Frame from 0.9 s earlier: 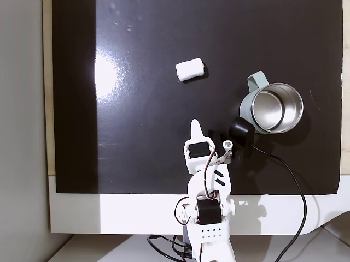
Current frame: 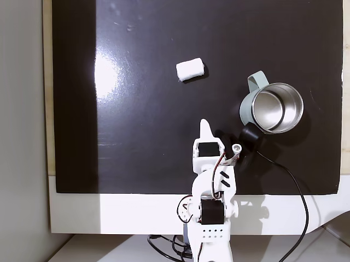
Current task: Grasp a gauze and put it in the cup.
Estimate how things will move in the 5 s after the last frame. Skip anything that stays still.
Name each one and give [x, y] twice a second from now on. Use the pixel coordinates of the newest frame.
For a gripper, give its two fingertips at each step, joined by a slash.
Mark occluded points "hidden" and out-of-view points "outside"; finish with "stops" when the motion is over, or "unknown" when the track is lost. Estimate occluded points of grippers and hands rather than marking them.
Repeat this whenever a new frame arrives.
white gauze roll: [190, 70] [190, 70] [190, 70] [190, 70] [190, 70] hidden hidden hidden hidden hidden [286, 108]
gripper: [206, 121]/[206, 121] [208, 116]/[208, 116] [207, 97]/[204, 83] [210, 87]/[205, 62] [198, 84]/[191, 61] [191, 84]/[185, 63] [190, 82]/[189, 78] [189, 81]/[188, 77] [213, 80]/[212, 75] [274, 95]/[276, 90] [282, 109]/[285, 104]

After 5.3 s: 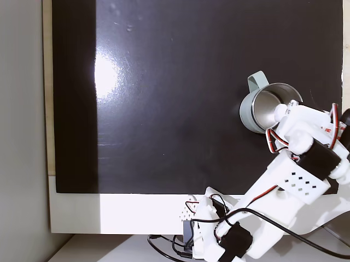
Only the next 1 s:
white gauze roll: [288, 116] [284, 111] [279, 104]
gripper: [287, 116]/[289, 111] [284, 113]/[286, 108] [280, 113]/[289, 94]

